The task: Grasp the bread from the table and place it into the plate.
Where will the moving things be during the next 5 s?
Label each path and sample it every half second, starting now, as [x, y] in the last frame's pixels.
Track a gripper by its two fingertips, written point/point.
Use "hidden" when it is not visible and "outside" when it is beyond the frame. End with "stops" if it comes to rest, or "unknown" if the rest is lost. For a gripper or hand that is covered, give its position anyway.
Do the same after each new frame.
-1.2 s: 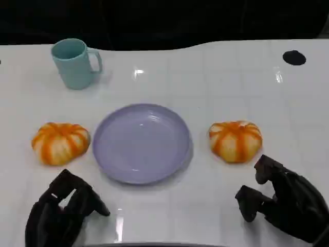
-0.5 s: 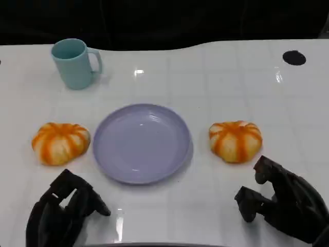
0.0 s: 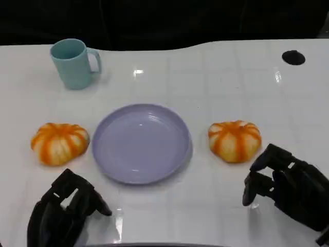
orange striped bread roll: [235, 142] [235, 142] [235, 142] [235, 142] [235, 142] [235, 142] [235, 142] [237, 142] [238, 143] [235, 139] [229, 132]
right gripper: [245, 205]/[246, 184] [269, 182]/[245, 134] [270, 183]/[248, 122] [261, 174]/[236, 116] [251, 167]/[222, 115] [255, 167]/[221, 119] [246, 165]/[209, 121] [243, 164]/[208, 124] [243, 163]/[211, 126] [235, 162]/[211, 128] [225, 156]/[207, 128]

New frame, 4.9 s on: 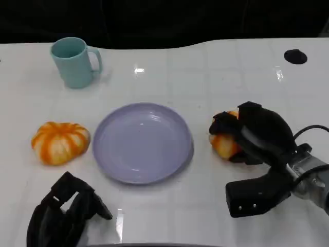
orange striped bread roll: [233, 135] [215, 116] [167, 107] [140, 122] [132, 133] [129, 138] [126, 152] stops
left gripper: [111, 218]/[99, 201] [112, 218]/[100, 201] [113, 218]/[101, 201] [113, 218]/[101, 201] [113, 218]/[102, 201] [114, 218]/[103, 202] [115, 219]/[103, 202] [116, 218]/[105, 202] [119, 217]/[107, 200] [118, 216]/[106, 200] [115, 216]/[104, 199]
right gripper: [229, 160]/[210, 132] [209, 143]/[195, 114] [164, 133]/[147, 101] [137, 145]/[117, 116] [131, 155]/[109, 128] [132, 157]/[105, 119] [129, 150]/[104, 106] [146, 138]/[123, 91] [186, 144]/[178, 107] [225, 176]/[234, 149] [251, 204]/[264, 173]

